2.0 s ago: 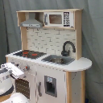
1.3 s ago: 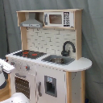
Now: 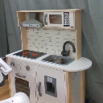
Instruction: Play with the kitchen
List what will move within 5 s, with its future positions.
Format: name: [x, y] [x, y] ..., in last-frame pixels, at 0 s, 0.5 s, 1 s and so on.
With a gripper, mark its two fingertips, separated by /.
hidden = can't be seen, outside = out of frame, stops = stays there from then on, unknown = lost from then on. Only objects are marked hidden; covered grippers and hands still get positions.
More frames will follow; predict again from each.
white robot gripper: [5, 58]/[12, 65] [3, 59]/[11, 67] [4, 59]/[10, 68] [5, 60]/[10, 69] [6, 60]/[10, 70] [6, 60]/[10, 70] [6, 59]/[10, 69] [8, 60]/[11, 69] [10, 60]/[13, 69] [12, 60]/[15, 69] [12, 61]/[14, 68]

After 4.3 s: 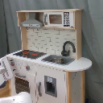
white robot gripper: [12, 60]/[15, 70] [12, 61]/[14, 69] [12, 61]/[14, 67] [12, 62]/[14, 66] [11, 62]/[14, 66] [11, 62]/[14, 66] [11, 62]/[14, 65] [10, 63]/[14, 65] [10, 64]/[14, 64] [10, 64]/[15, 64] [9, 64]/[15, 65]

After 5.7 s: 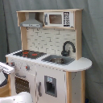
white robot gripper: [7, 63]/[16, 66] [7, 58]/[14, 63] [6, 57]/[13, 64] [5, 58]/[12, 66] [5, 58]/[11, 67] [4, 60]/[10, 70] [3, 63]/[8, 74] [3, 66]/[8, 77] [6, 68]/[9, 79] [9, 69]/[12, 79] [12, 70]/[14, 80]

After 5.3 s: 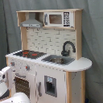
white oven door with window: [23, 88] [23, 88] [23, 88] [23, 88] [21, 88] [19, 89] [16, 89] [14, 90] [12, 90] [10, 90] [7, 90]
white robot gripper: [14, 71]/[15, 80] [20, 72]/[20, 82] [23, 71]/[22, 82] [23, 71]/[22, 82] [21, 76]/[21, 79] [18, 77]/[19, 80] [15, 78]/[15, 80] [13, 78]/[13, 81] [10, 78]/[11, 81] [7, 78]/[8, 81] [4, 79]/[4, 82]

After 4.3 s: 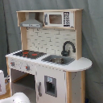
white oven door with window: [10, 90] [8, 90] stops
white robot gripper: [9, 78]/[9, 81] [5, 78]/[5, 82] [4, 78]/[3, 84] [4, 78]/[2, 87] outside outside outside outside outside outside outside

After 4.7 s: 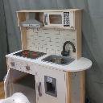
white robot gripper: outside outside outside outside outside outside outside [2, 52]/[1, 62] [7, 55]/[3, 66] [9, 58]/[7, 68] [11, 60]/[9, 69]

